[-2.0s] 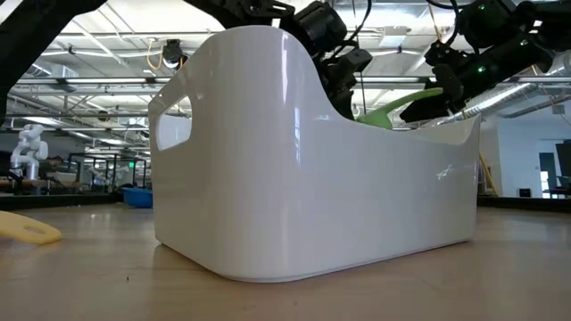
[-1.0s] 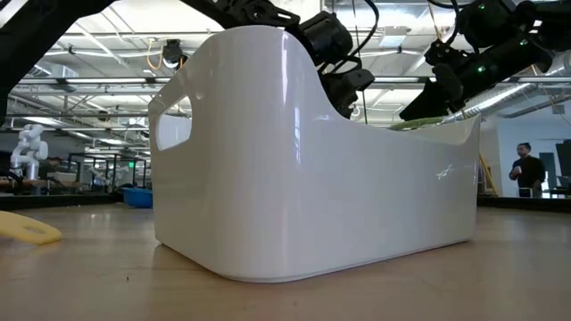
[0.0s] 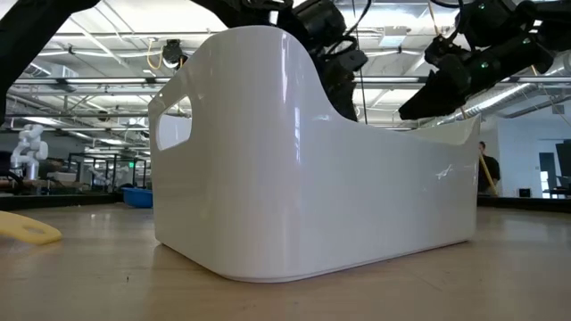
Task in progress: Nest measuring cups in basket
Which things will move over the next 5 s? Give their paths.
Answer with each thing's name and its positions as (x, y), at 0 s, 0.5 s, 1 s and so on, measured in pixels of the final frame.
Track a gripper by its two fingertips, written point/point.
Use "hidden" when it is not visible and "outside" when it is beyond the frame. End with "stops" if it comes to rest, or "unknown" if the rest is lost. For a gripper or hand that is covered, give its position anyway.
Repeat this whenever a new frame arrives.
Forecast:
robot's left gripper: (348, 139)/(361, 128) (233, 121)/(240, 117) (150, 171)/(159, 171) (130, 195)/(137, 197) (136, 201)/(136, 201) (209, 136)/(209, 136) (245, 110)/(245, 110) (272, 134)/(273, 134) (283, 131)/(283, 130) stops
robot's right gripper: (401, 111)/(402, 117) (401, 108)/(401, 115) (401, 107)/(401, 115) (401, 107)/(401, 114) (401, 107)/(401, 114) (375, 84)/(372, 91) (328, 67)/(325, 72) (329, 91)/(325, 94) (321, 101)/(317, 102) (319, 101)/(317, 101) (323, 105)/(322, 105)

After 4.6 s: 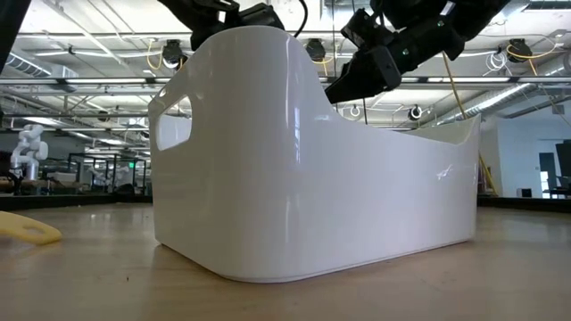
blue measuring cup: hidden hidden hidden (340, 111) (367, 117) hidden hidden hidden hidden hidden hidden
robot's left gripper: (282, 131)/(282, 131) (280, 133)/(283, 130) (289, 120)/(292, 116) (291, 70)/(293, 66) (299, 63)/(301, 59) (285, 66)/(287, 61) (284, 68)/(286, 63) (172, 114)/(171, 109) outside outside outside
robot's right gripper: (319, 101)/(318, 101) (325, 107)/(324, 107) (342, 95)/(340, 97) (371, 93)/(370, 98) (400, 102)/(396, 110) (403, 126)/(400, 133) (406, 135)/(398, 146) (403, 101)/(394, 116) (400, 95)/(394, 109) stops

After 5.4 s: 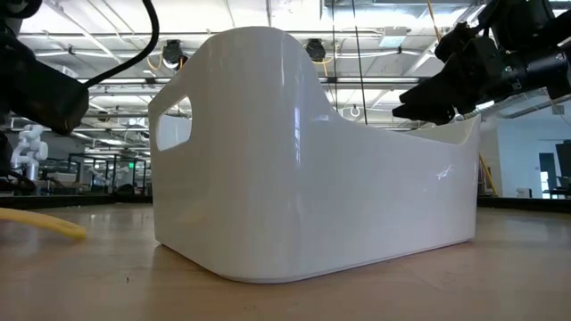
yellow measuring cup: (32, 221) (66, 133) (183, 106) hidden hidden hidden hidden hidden (341, 106) (372, 131) hidden
robot's left gripper: outside (53, 127)/(52, 127) (185, 109)/(185, 109) (245, 122)/(246, 122) (262, 124)/(262, 124) (263, 123)/(263, 123) (264, 123)/(264, 123) (259, 126)/(262, 118) (275, 74)/(278, 64) (284, 65)/(287, 54) (285, 64)/(288, 53)
robot's right gripper: (401, 97)/(395, 111) (403, 103)/(396, 114) (394, 78)/(385, 90) (333, 78)/(324, 88) (313, 112)/(306, 119) (308, 113)/(303, 117) (311, 119)/(307, 121) (317, 124)/(313, 125) (360, 101)/(356, 105) (402, 121)/(397, 127) (405, 140)/(400, 146)

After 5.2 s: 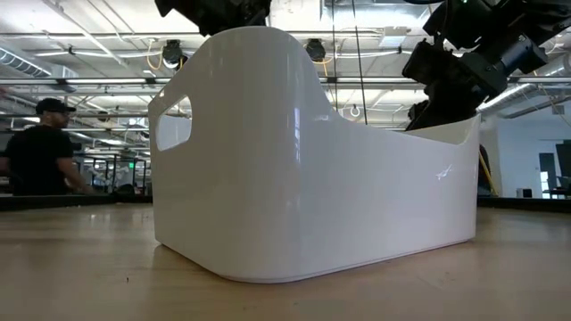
yellow measuring cup: hidden hidden hidden hidden (492, 206) (492, 206) (490, 203) (479, 188) (421, 144) (367, 114) (352, 107)
robot's left gripper: (285, 65)/(288, 54) (284, 66)/(286, 56) (281, 67)/(284, 57) (279, 70)/(281, 60) (279, 70)/(281, 60) (279, 70)/(281, 60) (280, 68)/(281, 57) (280, 68)/(281, 57) (286, 62)/(288, 50) (313, 74)/(317, 60) (326, 95)/(331, 81)
robot's right gripper: (406, 138)/(398, 146) (409, 109)/(394, 124) (415, 152)/(398, 166) (409, 153)/(394, 166) (449, 143)/(435, 154) (494, 180)/(482, 183) (503, 202)/(498, 204) (497, 202)/(496, 202) (440, 146)/(440, 146) (376, 118)/(376, 118) (360, 109)/(360, 109)

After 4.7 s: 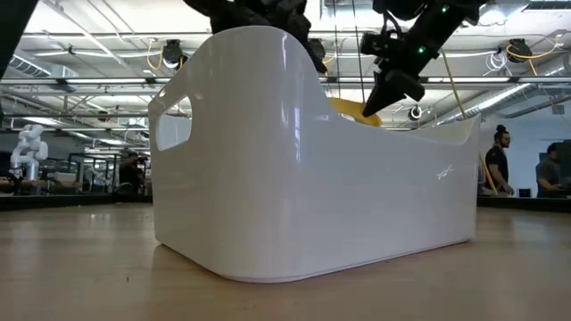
yellow measuring cup: (355, 111) (350, 105) (350, 101) (347, 78) (335, 26) (343, 18) (349, 23) (360, 29) (381, 51) (386, 69) (387, 86)
robot's left gripper: (320, 77)/(324, 63) (328, 93)/(333, 80) (331, 87)/(331, 86) (331, 78)/(331, 77) (321, 19)/(321, 19) (337, 20)/(337, 20) (344, 23)/(344, 23) (332, 38)/(335, 33) (293, 25)/(297, 15) (294, 31)/(298, 21) (306, 32)/(305, 27)
robot's right gripper: (366, 115)/(366, 115) (359, 109)/(359, 109) (355, 104)/(355, 104) (366, 63)/(369, 60) (372, 9)/(373, 27) (358, 14)/(354, 39) (348, 26)/(346, 36) (354, 33)/(354, 33) (395, 39)/(395, 39) (393, 82)/(393, 82) (396, 73)/(396, 73)

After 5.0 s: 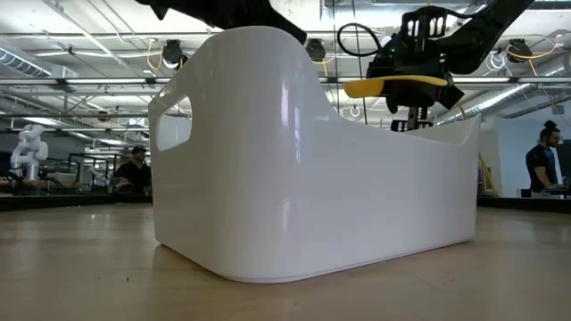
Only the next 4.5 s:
yellow measuring cup: (387, 86) (379, 70) (378, 70) (374, 57) (372, 45) (372, 67) (380, 105) (385, 128) hidden hidden
robot's left gripper: (306, 32)/(305, 27) (331, 39)/(329, 53) (359, 55)/(355, 72) (350, 75)/(350, 76) (347, 57)/(347, 58) (348, 64)/(347, 65) (353, 123)/(352, 123) (347, 140)/(344, 142) (350, 138)/(345, 141) (346, 122)/(340, 127)
robot's right gripper: (396, 73)/(396, 73) (392, 58)/(392, 58) (391, 57)/(391, 57) (380, 52)/(380, 54) (377, 49)/(373, 70) (368, 40)/(362, 56) (383, 75)/(383, 82) stops

